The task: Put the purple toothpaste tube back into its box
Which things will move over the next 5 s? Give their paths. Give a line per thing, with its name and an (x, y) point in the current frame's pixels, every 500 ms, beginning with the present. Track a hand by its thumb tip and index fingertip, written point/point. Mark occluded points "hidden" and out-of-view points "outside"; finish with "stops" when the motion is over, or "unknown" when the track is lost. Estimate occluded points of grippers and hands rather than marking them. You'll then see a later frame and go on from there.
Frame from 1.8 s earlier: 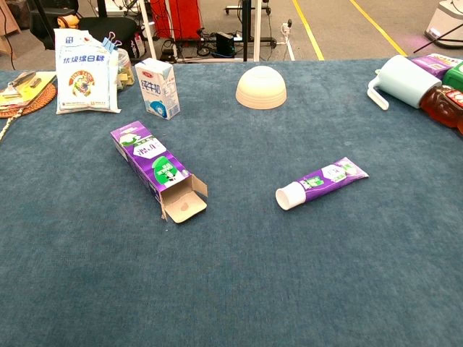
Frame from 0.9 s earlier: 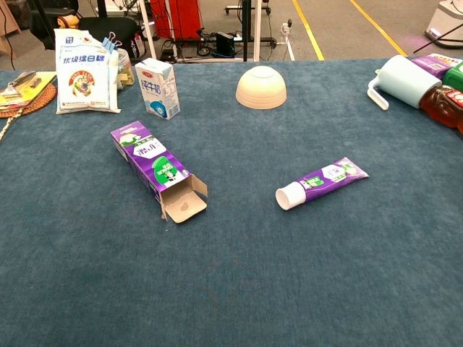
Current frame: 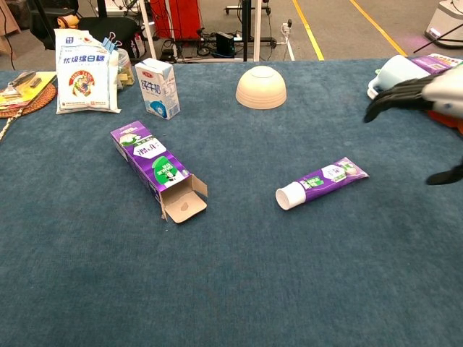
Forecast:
purple toothpaste tube: (320, 184) (320, 184) (320, 184) (320, 184) (316, 181) (322, 163) (344, 139) (365, 132) (385, 124) (396, 118) (397, 117)
left robot hand: outside outside outside outside outside outside outside outside (100, 166)/(167, 115) (130, 174)/(197, 134) (139, 173)/(183, 141)
right robot hand: (428, 181)/(365, 121) (356, 192)/(302, 150) (356, 187)/(310, 154) (350, 192)/(310, 167) (337, 185)/(315, 167) (338, 170)/(325, 150) (360, 149)/(351, 125) (382, 142)/(373, 117) (401, 135)/(394, 110) (412, 129)/(404, 104) (412, 128)/(406, 103)

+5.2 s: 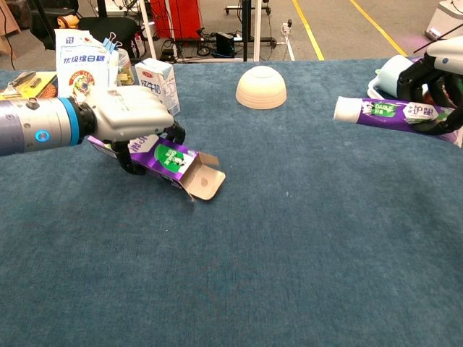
purple toothpaste tube: (397, 116) (370, 126) (341, 136) (325, 134) (307, 134) (304, 136) (310, 127) (311, 128) (305, 128) (285, 128) hidden
purple toothpaste box: (153, 156) (159, 131) (181, 124) (191, 127) (201, 129) (203, 129) (201, 125) (213, 132) (225, 133) (236, 129) (263, 103)
left robot hand: (143, 172)/(178, 144) (152, 148)/(181, 114) (175, 142)/(205, 104) (186, 146)/(217, 107) (197, 147)/(228, 109) (196, 149)/(231, 110) (192, 146)/(226, 103) (203, 153)/(237, 109) (216, 155)/(248, 110) (231, 153)/(257, 103) (259, 132)/(276, 74)
right robot hand: (412, 128)/(407, 102) (389, 138)/(379, 110) (361, 149)/(350, 120) (343, 146)/(332, 118) (325, 146)/(313, 119) (318, 147)/(307, 121) (324, 137)/(313, 111) (323, 138)/(312, 114) (315, 130)/(298, 104) (295, 112)/(266, 77) outside

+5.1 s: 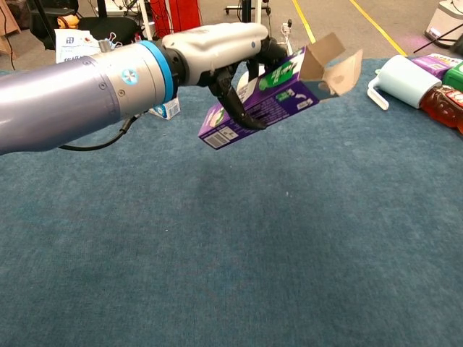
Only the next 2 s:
purple toothpaste box: (269, 96) (258, 83) (208, 116) (195, 146) (195, 145)
left robot hand: (265, 127)/(280, 67) (251, 114)/(266, 54) (204, 139)/(225, 91) (179, 151)/(215, 94) (141, 114)/(176, 29)

